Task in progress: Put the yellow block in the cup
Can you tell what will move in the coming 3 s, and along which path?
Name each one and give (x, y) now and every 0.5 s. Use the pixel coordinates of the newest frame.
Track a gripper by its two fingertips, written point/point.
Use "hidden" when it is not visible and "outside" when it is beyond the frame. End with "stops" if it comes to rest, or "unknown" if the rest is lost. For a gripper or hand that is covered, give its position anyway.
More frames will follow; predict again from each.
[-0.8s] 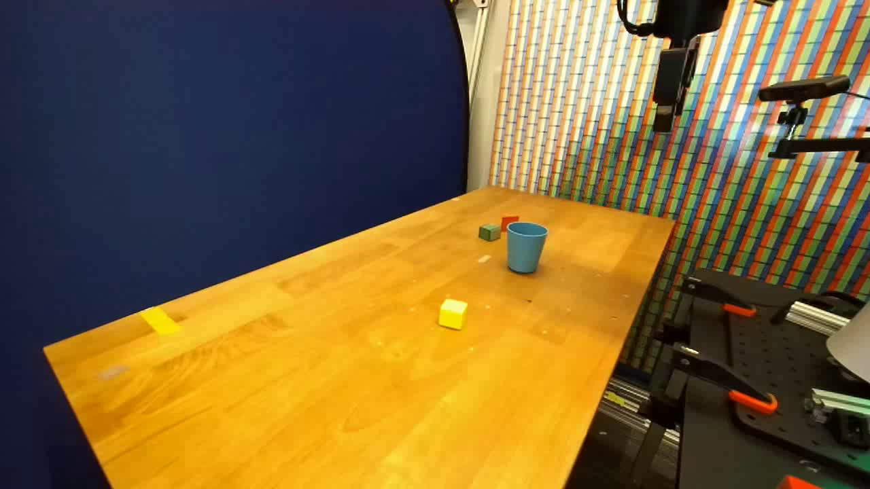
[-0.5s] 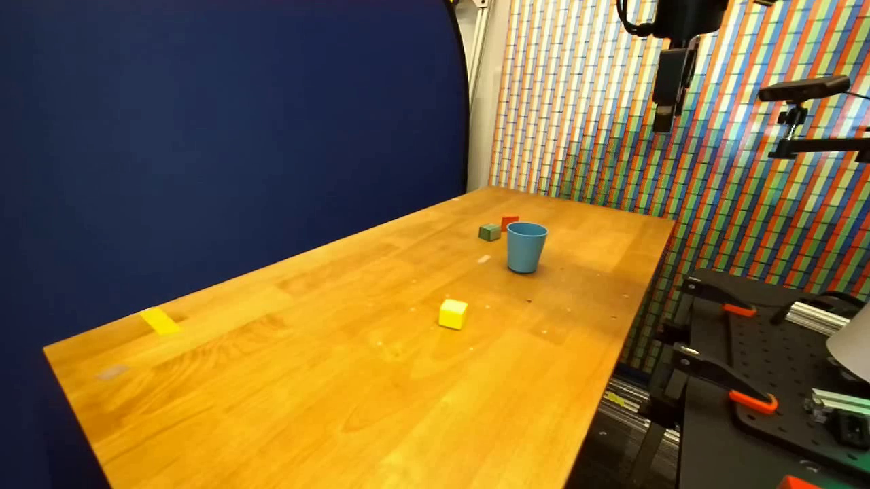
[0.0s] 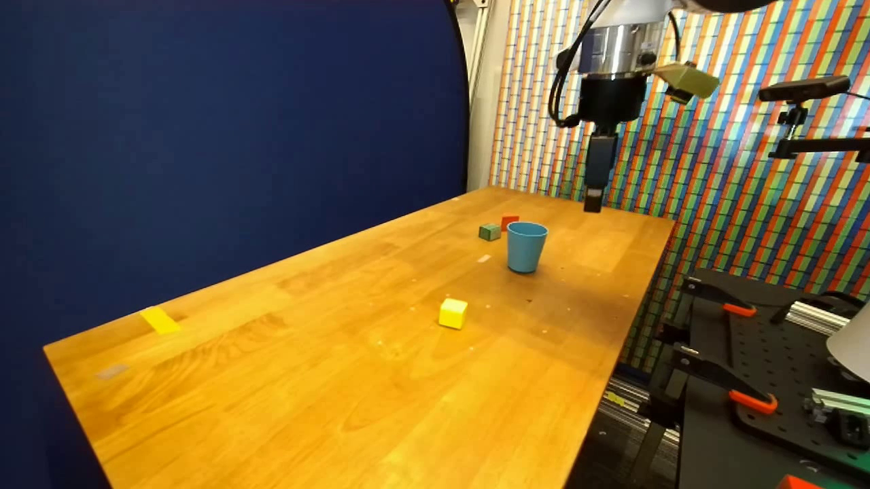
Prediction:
yellow block: (453, 314) (453, 314) (453, 314) (453, 314) (458, 299) (486, 247) (511, 205)
gripper: (594, 190)/(591, 212) (516, 264)/(516, 292) (456, 310)/(452, 341) (453, 312)/(448, 333) (466, 310)/(462, 322) (492, 243)/(486, 252) (532, 209)/(524, 217)

